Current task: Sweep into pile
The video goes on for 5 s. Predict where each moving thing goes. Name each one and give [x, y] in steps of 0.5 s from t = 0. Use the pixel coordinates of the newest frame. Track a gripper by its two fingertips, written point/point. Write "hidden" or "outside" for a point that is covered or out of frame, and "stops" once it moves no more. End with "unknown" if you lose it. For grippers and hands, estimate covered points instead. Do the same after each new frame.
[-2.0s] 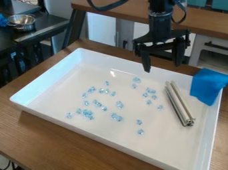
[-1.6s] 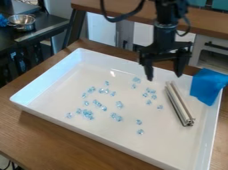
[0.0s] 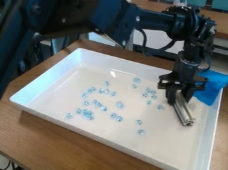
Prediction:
silver aluminium bar: [181, 104] [173, 105] [158, 102] [133, 97] [100, 97] [74, 92] [54, 89] [84, 73] [139, 94] [151, 112] [138, 115]
small blue translucent beads: [112, 103] [112, 103] [110, 102] [105, 102] [95, 103] [80, 103] [68, 104] stops
black robot gripper: [171, 105]/[186, 103] [164, 107]/[179, 105] [150, 103]/[164, 102] [126, 99]/[140, 96] [93, 100]/[107, 97] [68, 97]/[81, 92] [48, 95]/[62, 90] [78, 79]/[92, 72] [130, 96]/[145, 92] [142, 112]/[157, 110] [130, 115]/[145, 116]

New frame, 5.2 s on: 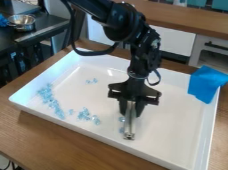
silver aluminium bar: [130, 114] [112, 108] [81, 100] [70, 89] [101, 77] [138, 88] [144, 88] [138, 86] [121, 84] [110, 72] [104, 74]
small blue translucent beads: [67, 104] [65, 103] [58, 100] [51, 97] [50, 97] [50, 97] [50, 96] [50, 96] [49, 95] stops
black robot gripper: [123, 115]/[137, 117] [106, 107]/[119, 111] [76, 97]/[88, 103] [65, 87]/[78, 93] [96, 77]/[109, 80] [131, 89]/[144, 92] [137, 89]/[149, 92] [132, 88]/[144, 90] [115, 86]/[127, 88] [103, 75]/[115, 72] [97, 77]/[107, 72]

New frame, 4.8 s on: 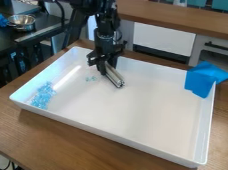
silver aluminium bar: [111, 72] [94, 76] [67, 85] [55, 91] [85, 68] [95, 79] [72, 92] [84, 95] [124, 92] [165, 102] [173, 99]
small blue translucent beads: [48, 94] [47, 94] [44, 95] [41, 98] [41, 99] [41, 98] [39, 99] stops
black robot gripper: [103, 75]/[114, 70] [87, 80]/[96, 74] [59, 90]/[69, 83] [48, 98]/[58, 90] [79, 74]/[86, 66] [87, 84]/[94, 76] [65, 97]/[75, 90] [76, 100]/[88, 94] [115, 96]/[128, 90] [156, 103]/[169, 99] [165, 101]/[178, 97]

